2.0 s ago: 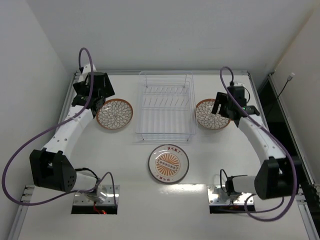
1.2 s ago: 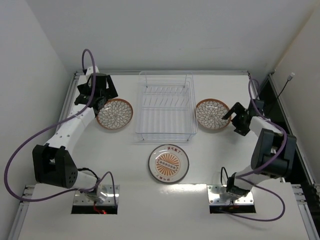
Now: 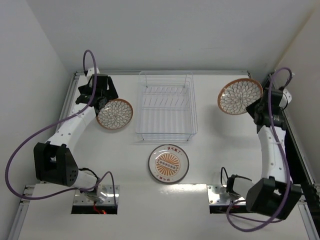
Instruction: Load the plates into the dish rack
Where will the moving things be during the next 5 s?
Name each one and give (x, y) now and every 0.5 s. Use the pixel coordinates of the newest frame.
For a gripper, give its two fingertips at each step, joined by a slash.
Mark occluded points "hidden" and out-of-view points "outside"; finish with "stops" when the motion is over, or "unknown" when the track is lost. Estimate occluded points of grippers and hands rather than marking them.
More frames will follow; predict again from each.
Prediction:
brown-rimmed floral plate: (240, 97) (203, 80) (195, 83) (190, 83) (189, 83) (184, 85) (181, 90) (180, 91) stops
right gripper: (246, 108)/(249, 110) (211, 86)/(213, 88) (195, 81)/(198, 82) (187, 77)/(190, 78) (186, 76)/(190, 76) (181, 76)/(184, 76) (178, 77)/(181, 77) (171, 76)/(188, 74) (172, 72)/(197, 65) (169, 81)/(179, 79) (157, 86)/(171, 81)

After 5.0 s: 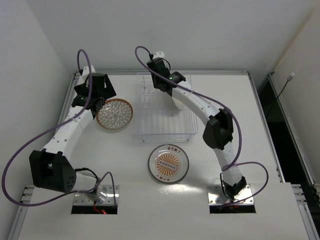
right gripper: (157, 86)/(170, 82) (164, 83)/(172, 80) (174, 77)/(180, 75) (176, 76)/(183, 75) (174, 80)/(183, 78) (164, 88)/(176, 83) (161, 92)/(173, 84) (170, 78)/(178, 72) (171, 77)/(180, 70) (162, 86)/(181, 66) (162, 88)/(182, 69)

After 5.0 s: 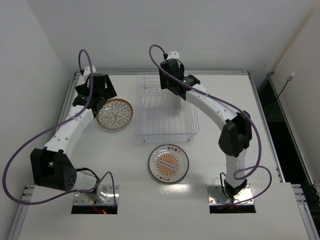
orange sunburst plate: (169, 164) (169, 164) (169, 164) (169, 164) (169, 164) (168, 163) (173, 157) (177, 129) (175, 93) (170, 83) (173, 82)
right gripper: (162, 88)/(182, 69) (184, 120)/(195, 122) (190, 151)/(202, 160) (189, 164)/(199, 168) (184, 164)/(191, 167) (185, 162)/(189, 163) (191, 153)/(194, 155) (193, 127)/(196, 130) (184, 94)/(187, 95) (171, 77)/(174, 78) (174, 79)/(178, 80)

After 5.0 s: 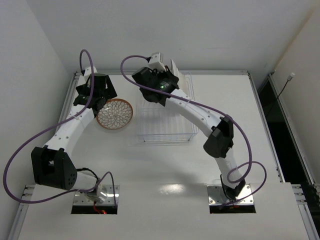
orange sunburst plate: (174, 82) (173, 88) (173, 91) stops
brown-rimmed floral plate: (114, 114) (114, 114) (114, 114) (114, 114) (114, 114) (114, 114) (116, 113) (111, 102) (112, 90) (122, 86) (132, 90)
left gripper: (116, 96)/(86, 96) (116, 96)/(86, 96) (116, 96)/(86, 96) (116, 96)/(86, 96) (112, 106)/(92, 119) (111, 118)/(98, 133) (110, 123)/(105, 129) (102, 113)/(100, 115) (100, 102)/(98, 104) (108, 98)/(106, 100) (116, 100)/(113, 102)
right gripper: (174, 78)/(178, 79) (173, 86)/(176, 87) (170, 86)/(177, 86) (164, 74)/(179, 69) (169, 115)/(180, 113) (174, 130)/(185, 129) (177, 132)/(187, 131) (176, 133)/(187, 131) (161, 123)/(177, 124) (145, 106)/(162, 111) (145, 97)/(154, 101)

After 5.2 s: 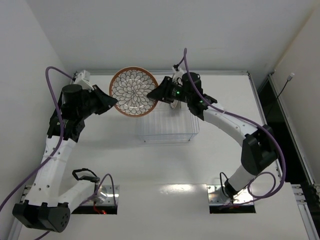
brown-rimmed floral plate: (134, 91) (138, 94) (153, 92) (174, 87) (172, 83) (169, 80) (167, 79) (167, 86) (169, 89) stops
left gripper: (118, 101)/(115, 103) (122, 100)/(117, 99) (122, 97)/(112, 87) (118, 102)/(107, 82) (115, 113)/(105, 93) (112, 113)/(102, 94) stops
right gripper: (147, 95)/(153, 98) (151, 95)/(155, 98) (166, 95)/(169, 97) (184, 89)/(186, 91) (171, 81)/(174, 81) (169, 75)/(173, 76) (168, 74)/(173, 74) (167, 82)/(172, 83) (171, 86)/(175, 88) (172, 87)/(176, 88) (171, 85)/(176, 85)

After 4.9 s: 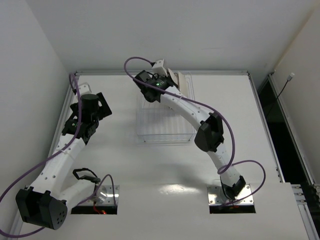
right gripper: (173, 85)/(178, 86) (166, 83)/(170, 83) (166, 80)/(170, 80) (170, 79)/(173, 79) (170, 76)/(174, 76) (169, 77)/(172, 77) (165, 80)/(169, 79) (166, 81)/(170, 80) (165, 85)/(169, 85) (165, 89)/(169, 87) (164, 87)/(173, 83)

